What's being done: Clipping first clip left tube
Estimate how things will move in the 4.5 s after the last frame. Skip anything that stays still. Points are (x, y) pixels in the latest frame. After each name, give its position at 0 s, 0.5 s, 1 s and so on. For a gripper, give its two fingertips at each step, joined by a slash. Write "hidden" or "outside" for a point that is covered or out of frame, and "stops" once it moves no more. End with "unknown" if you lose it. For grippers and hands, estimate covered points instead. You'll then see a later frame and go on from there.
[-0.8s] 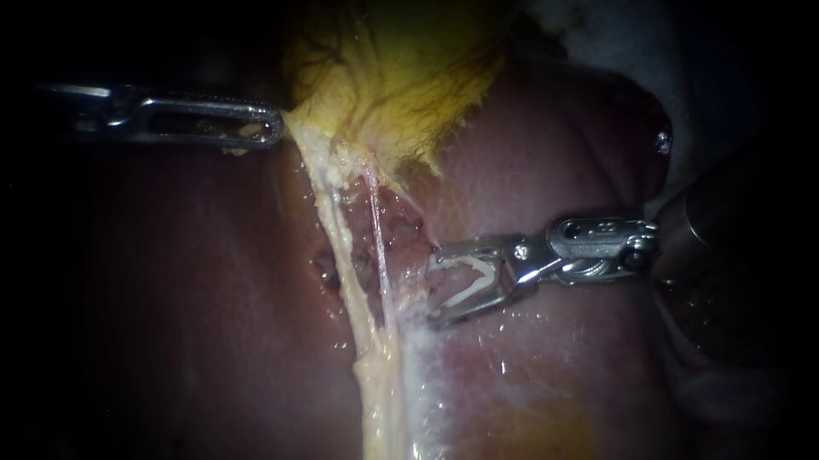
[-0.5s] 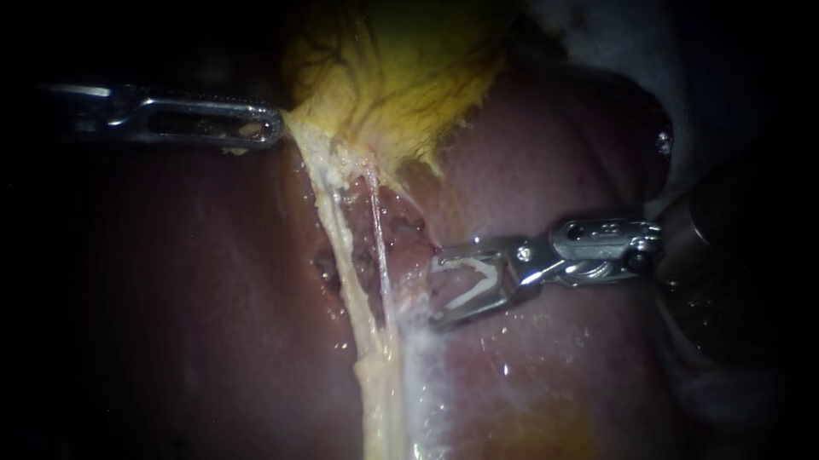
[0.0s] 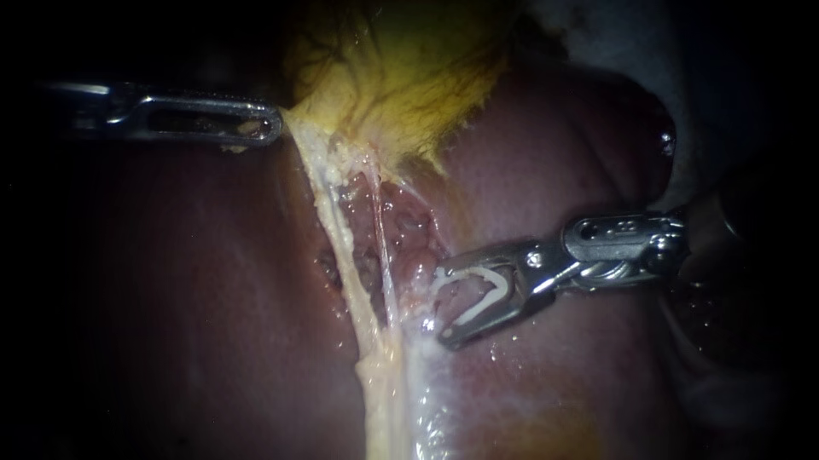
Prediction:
white surgical clip: (479, 293) (475, 300) (450, 304) (428, 295) (410, 291) (406, 295) (398, 302) (382, 314) (366, 326) (357, 333)
right gripper: (440, 267)/(444, 342) (430, 275)/(442, 351) (406, 280)/(418, 356) (388, 273)/(397, 348) (372, 269)/(380, 341) (368, 278)/(372, 345) (360, 292)/(363, 353) (343, 311)/(352, 363) (325, 331)/(342, 372) (315, 342)/(335, 378)

